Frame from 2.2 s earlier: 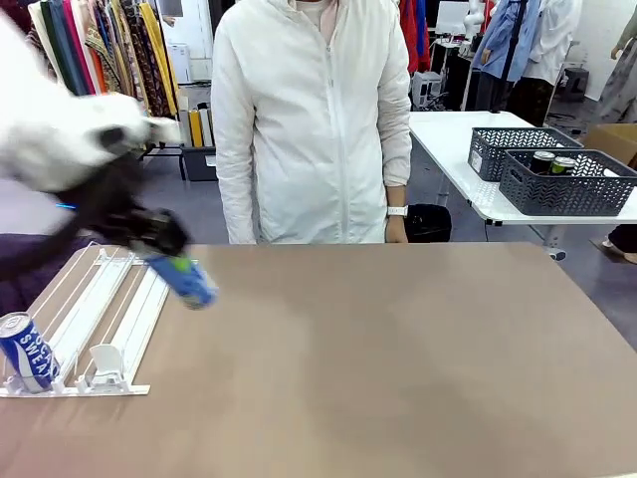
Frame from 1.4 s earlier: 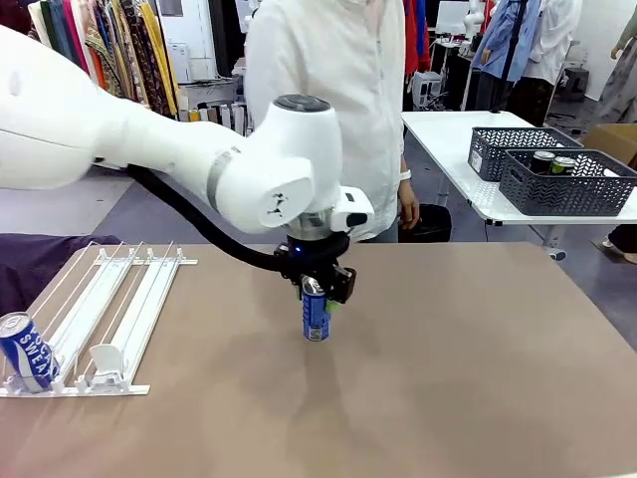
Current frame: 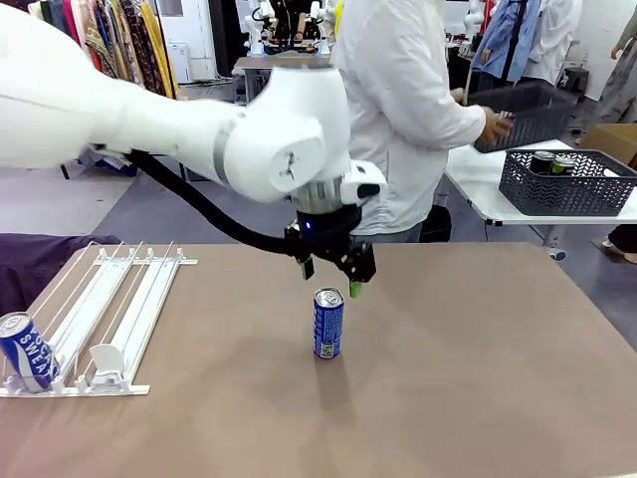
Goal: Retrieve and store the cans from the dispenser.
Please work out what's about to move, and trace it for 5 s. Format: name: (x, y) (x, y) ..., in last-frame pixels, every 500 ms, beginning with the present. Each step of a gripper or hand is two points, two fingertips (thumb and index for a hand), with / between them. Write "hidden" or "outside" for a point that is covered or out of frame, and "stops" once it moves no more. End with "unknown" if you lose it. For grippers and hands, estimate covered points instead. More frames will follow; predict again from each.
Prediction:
dark gray plastic basket: (521, 116) (530, 173) (527, 240) (515, 294) (518, 300) stops
human hand on the left: (508, 118)/(512, 126) (476, 161)/(476, 176) (450, 204)/(448, 226) (429, 225)/(430, 252) (405, 218)/(414, 241) outside outside outside (285, 237)/(278, 251) (339, 268)/(303, 293) (355, 305)/(343, 328)
human hand on the right: (466, 95)/(468, 102) (488, 133)/(492, 139) (504, 184)/(512, 186) (503, 220)/(514, 223) (487, 209)/(496, 223) (412, 236)/(419, 249) (392, 245)/(399, 257) (389, 247)/(396, 259) (391, 245)/(399, 258) (401, 242)/(408, 254) (416, 242)/(423, 254)
robot's left gripper: (354, 292)/(312, 274) (224, 199)/(183, 202) outside outside outside outside (4, 265)/outside (41, 302)/outside (42, 309)/outside (39, 340)/outside (46, 350)/outside

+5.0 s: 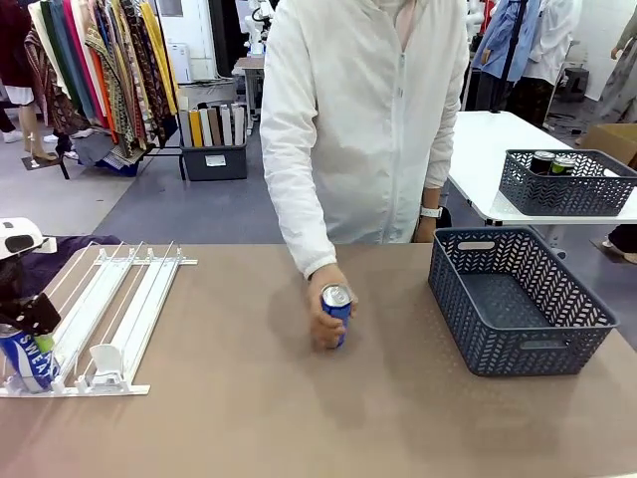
blue Pocari Sweat can: (334, 317) (445, 279) (511, 258) (508, 262) (506, 266) stops
blue Pocari Sweat can: (28, 353) (28, 353) (25, 335) (15, 288) (6, 240) (77, 247) (167, 267) (246, 287) (307, 307) (331, 314) (331, 314)
human hand on the left: (355, 305)/(343, 328) (456, 261)/(465, 280) (487, 233)/(503, 249) (412, 228)/(418, 241) (336, 222)/(333, 234) (305, 230)/(298, 242) (283, 241)/(276, 254) (271, 248)/(263, 261) outside outside (308, 241)/(302, 252)
human hand on the right: (416, 242)/(423, 254) outside outside outside (397, 245)/(404, 257) (392, 245)/(400, 257) (387, 245)/(394, 257) (386, 245)/(394, 257) (392, 245)/(400, 257) (403, 247)/(411, 259) (415, 249)/(423, 261)
robot's left gripper: (46, 350)/outside (47, 352)/(8, 353) (43, 352)/(11, 353) (28, 319)/outside outside outside (94, 249)/(66, 251) (297, 288)/(271, 282) (342, 314)/(318, 305) (344, 316)/(319, 307) (355, 295)/(316, 281)

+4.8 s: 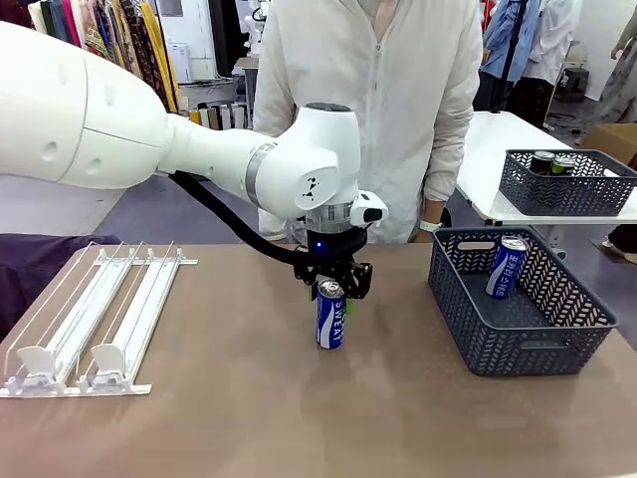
blue Pocari Sweat can: (506, 267) (506, 267) (506, 267) (506, 267) (506, 267) (506, 267) (506, 267) (506, 267) (506, 267) (506, 267) (522, 215)
blue Pocari Sweat can: (331, 314) (331, 314) (331, 314) (457, 230) (490, 275) (488, 288) (488, 288) (488, 288) (488, 288) (488, 288) (504, 230)
dark gray plastic basket: (519, 301) (519, 301) (519, 301) (519, 301) (519, 301) (519, 301) (519, 301) (519, 301) (519, 301) (519, 301) (533, 240)
human hand on the left: (296, 251)/(290, 264) (327, 225)/(320, 235) (350, 299)/(330, 319) (462, 209)/(471, 231) (493, 245)/(512, 259) (410, 226)/(414, 237) (346, 212)/(340, 223) (328, 220)/(322, 230) (311, 227)/(305, 237) (399, 230)/(393, 257) (473, 188)/(472, 217)
human hand on the right: (412, 249)/(420, 262) (419, 248)/(427, 260) (424, 244)/(432, 256) outside outside (409, 246)/(417, 258) (410, 242)/(417, 253) (412, 235)/(418, 244) (414, 227)/(419, 236) (486, 235)/(502, 242) (517, 190)/(537, 194)
robot's left gripper: (349, 311)/(318, 300) (350, 247)/(306, 236) (160, 173)/(137, 193) outside outside stops

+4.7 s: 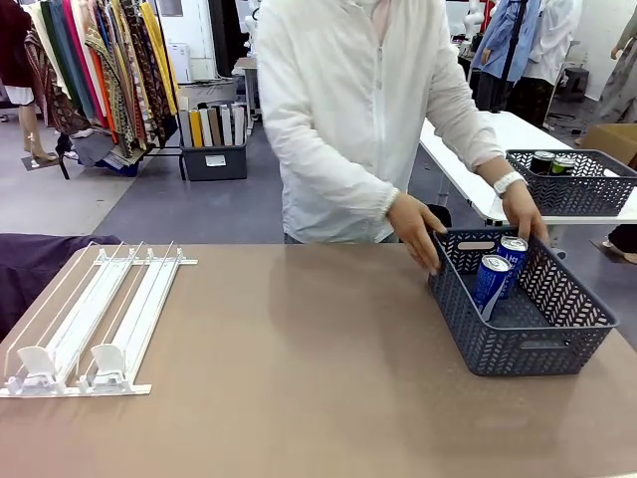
blue Pocari Sweat can: (506, 267) (532, 181) (559, 95) (523, 114) (508, 154) (530, 153) stops
blue Pocari Sweat can: (488, 288) (515, 191) (541, 94) (504, 111) (494, 152) (516, 151) stops
dark gray plastic basket: (519, 301) (542, 200) (565, 99) (526, 115) (512, 154) (530, 154) stops
human hand on the left: (445, 230)/(439, 266) (491, 160)/(494, 185) (538, 90)/(548, 104) (519, 112)/(524, 122) (505, 151)/(503, 161) (497, 145)/(499, 166) (361, 208)/(357, 225) (270, 247)/(263, 261) (255, 248)/(249, 262) stops
human hand on the right: (523, 240)/(543, 246) (514, 157)/(532, 159) (506, 75)/(522, 72) (471, 96)/(482, 89) outside (477, 129)/(486, 127) (432, 198)/(440, 202) (388, 241)/(396, 250) (363, 244)/(370, 256) stops

